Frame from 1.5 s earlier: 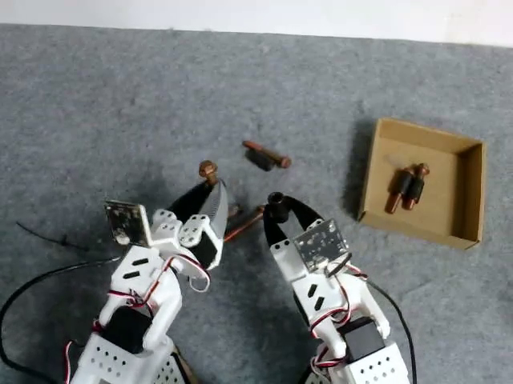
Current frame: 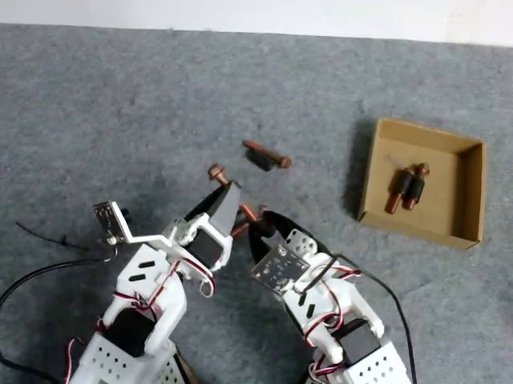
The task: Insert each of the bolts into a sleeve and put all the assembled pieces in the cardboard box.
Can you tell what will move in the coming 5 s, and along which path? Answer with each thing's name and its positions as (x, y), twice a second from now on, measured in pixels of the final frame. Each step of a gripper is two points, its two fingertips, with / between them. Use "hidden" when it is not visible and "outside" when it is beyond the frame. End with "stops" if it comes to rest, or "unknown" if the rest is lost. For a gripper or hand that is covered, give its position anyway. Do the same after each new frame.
copper bolt: (235, 194) (241, 203) (247, 211) (252, 219) (296, 210) (340, 200) (383, 190) hidden hidden hidden (434, 208)
black sleeve: (263, 227) (263, 226) (263, 226) (263, 225) (301, 215) (340, 206) (378, 196) hidden hidden hidden (434, 206)
left gripper: (225, 185)/(235, 182) (230, 194)/(243, 191) (235, 202)/(250, 200) (240, 211)/(258, 210) (211, 198)/(226, 199) (181, 185)/(193, 188) (152, 172)/(161, 177) (138, 173)/(147, 178) (124, 175)/(133, 178) (110, 176)/(119, 179) (96, 177)/(106, 179)
right gripper: (252, 226)/(265, 212) (252, 225)/(266, 211) (252, 225)/(266, 211) (252, 224)/(267, 210) (292, 213)/(308, 203) (331, 201)/(349, 195) (370, 190)/(390, 187) (377, 189)/(399, 188) (383, 189)/(408, 188) (390, 189)/(417, 189) (274, 215)/(297, 201)

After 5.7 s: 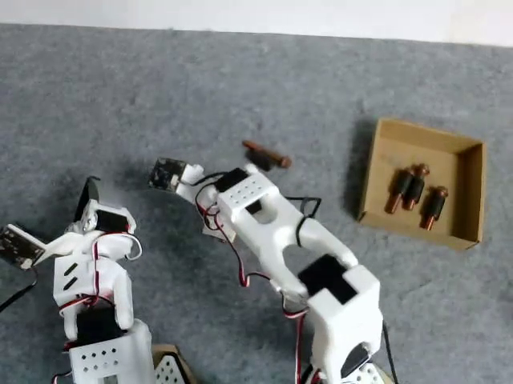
right gripper: (223, 221)/(244, 201) (223, 220)/(243, 200) (223, 219)/(243, 200) (224, 218)/(244, 199) (224, 217)/(244, 199) (224, 216)/(244, 199) (224, 216)/(244, 199) (230, 213)/(248, 198) (231, 213)/(248, 199) (233, 211)/(249, 199) (235, 210)/(250, 199)

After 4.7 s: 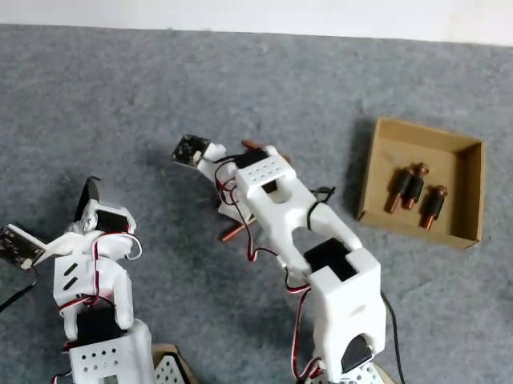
copper bolt: (244, 224) (246, 226) (256, 243) (260, 254) stops
black sleeve: hidden hidden hidden (301, 223) (308, 229) (315, 235) hidden hidden hidden (321, 232) (328, 229)
left gripper: (90, 177)/(100, 179) (90, 177)/(100, 179) (90, 177)/(100, 179) (90, 177)/(100, 179) (90, 177)/(100, 179) (90, 177)/(100, 179) (90, 177)/(101, 179) (96, 176)/(107, 179) (119, 183)/(128, 186) (191, 204)/(196, 207) (223, 217)/(230, 218)
right gripper: (235, 210)/(250, 199) (237, 213)/(252, 202) (255, 228)/(269, 217) (296, 227)/(313, 218) (303, 233)/(320, 225) (310, 238)/(327, 231) (319, 241)/(336, 235) (319, 239)/(336, 233) (321, 238)/(338, 233) (316, 237)/(333, 231) (321, 232)/(339, 226)

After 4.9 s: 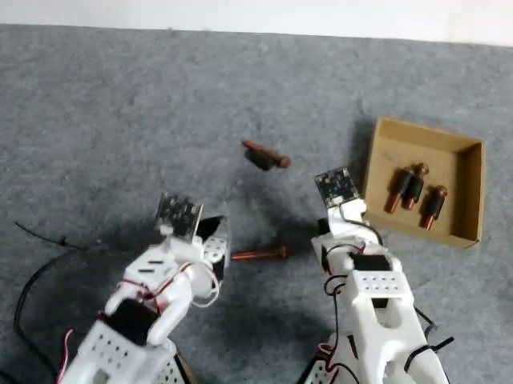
copper bolt: (260, 254) (260, 254) (260, 254) hidden hidden hidden hidden hidden hidden (208, 185) (201, 175)
black sleeve: (326, 229) (342, 227) (344, 227) (345, 224) (347, 222) (348, 222) (350, 222) (348, 222) (348, 222) (325, 208) (287, 201)
left gripper: (220, 217)/(227, 218) (239, 218)/(250, 223) (254, 238)/(260, 258) (256, 246)/(259, 266) (260, 247)/(262, 264) (263, 248)/(265, 262) (264, 248)/(266, 261) (250, 234)/(255, 243) (206, 203)/(216, 208) (205, 176)/(218, 180) (198, 165)/(211, 168)
right gripper: (319, 232)/(337, 226) (334, 229)/(353, 226) (336, 229)/(354, 226) (337, 227)/(356, 224) (339, 225)/(357, 222) (340, 225)/(359, 222) (342, 225)/(360, 222) (340, 225)/(358, 222) (340, 225)/(358, 222) (317, 212)/(334, 205) (279, 208)/(295, 197)

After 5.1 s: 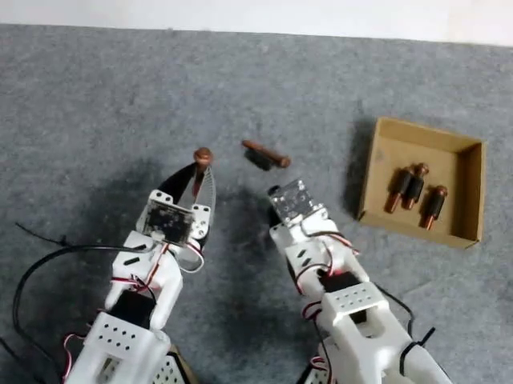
copper bolt: (200, 174) (218, 181) (208, 175) (208, 174) (210, 174) (213, 175) (220, 182) (237, 191) (257, 201) (286, 184) (381, 161)
black sleeve: (280, 199) (268, 195) (255, 197) (245, 203) (240, 200) (240, 199) (244, 199) (251, 198) (258, 198) (285, 182) (381, 162)
left gripper: (196, 163)/(209, 166) (210, 174)/(221, 171) (198, 168)/(208, 162) (197, 167)/(207, 161) (199, 167)/(208, 161) (200, 167)/(210, 161) (205, 174)/(218, 168) (214, 183)/(241, 179) (224, 193)/(267, 190) (152, 169)/(162, 156) (159, 172)/(168, 177)
right gripper: (271, 207)/(288, 195) (260, 201)/(276, 189) (249, 204)/(264, 189) (239, 209)/(252, 193) (234, 206)/(247, 190) (233, 206)/(246, 190) (237, 206)/(250, 189) (242, 202)/(255, 186) (248, 198)/(261, 182) (276, 184)/(292, 173) (371, 161)/(390, 158)

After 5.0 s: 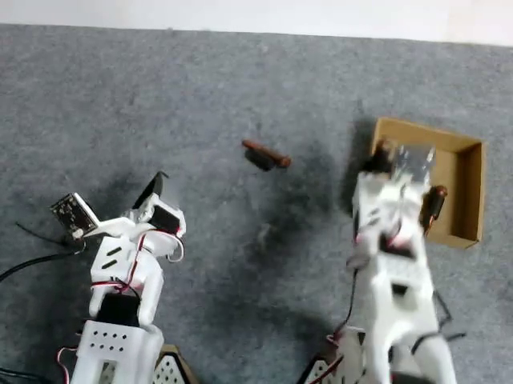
copper bolt: (381, 161) hidden (392, 178) stops
black sleeve: (381, 162) hidden hidden (393, 175) stops
left gripper: (159, 172)/(168, 177) (159, 172)/(168, 177) (159, 172)/(168, 177) (135, 172)/(146, 176) stops
right gripper: (371, 161)/(390, 158) (386, 177)/(404, 177) (386, 171)/(412, 173) (299, 166)/(323, 159) (263, 165)/(285, 155) (248, 165)/(269, 153) (250, 166)/(270, 154) (256, 164)/(275, 152) (260, 162)/(279, 152) (263, 161)/(283, 153) (265, 161)/(285, 153)

